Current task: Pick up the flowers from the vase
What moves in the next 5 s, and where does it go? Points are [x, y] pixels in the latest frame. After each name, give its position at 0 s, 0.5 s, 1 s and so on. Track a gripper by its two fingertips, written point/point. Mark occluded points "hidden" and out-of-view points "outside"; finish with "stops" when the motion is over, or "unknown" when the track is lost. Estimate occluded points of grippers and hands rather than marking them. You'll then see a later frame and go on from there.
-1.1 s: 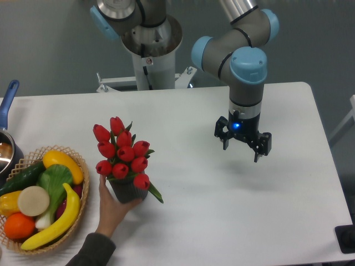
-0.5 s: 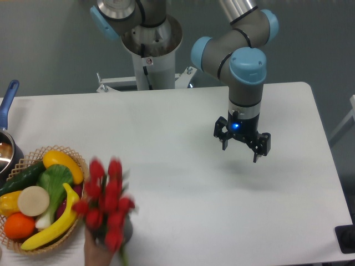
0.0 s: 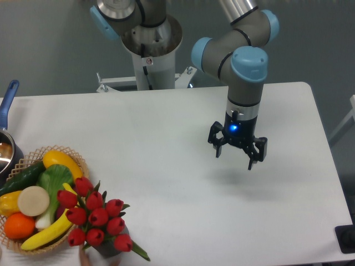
red tulip bouquet: [98, 219] [98, 218] [98, 218] [98, 218] [93, 217] [87, 216] [88, 213] [99, 204] [111, 194] [138, 184] [175, 184]
gripper: [249, 167]/[220, 156] [224, 186]/[193, 169] [166, 204]/[141, 177] [138, 230]/[115, 199] [111, 239]/[91, 205] [88, 231]/[81, 218] [87, 225]/[87, 225] [82, 213]/[82, 213] [94, 210]/[93, 210] [118, 206]/[117, 206] [182, 195]/[182, 195]

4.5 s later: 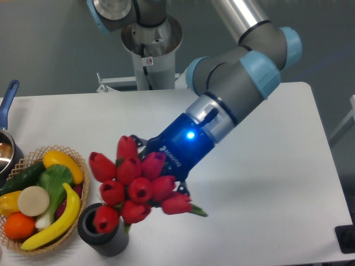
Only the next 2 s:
red tulip bouquet: [138, 184] [175, 184] [212, 184] [248, 185] [247, 188]
gripper: [118, 206]/[117, 206] [182, 195]/[182, 195] [226, 200]/[226, 200] [250, 190]/[250, 190] [254, 180]/[252, 180]

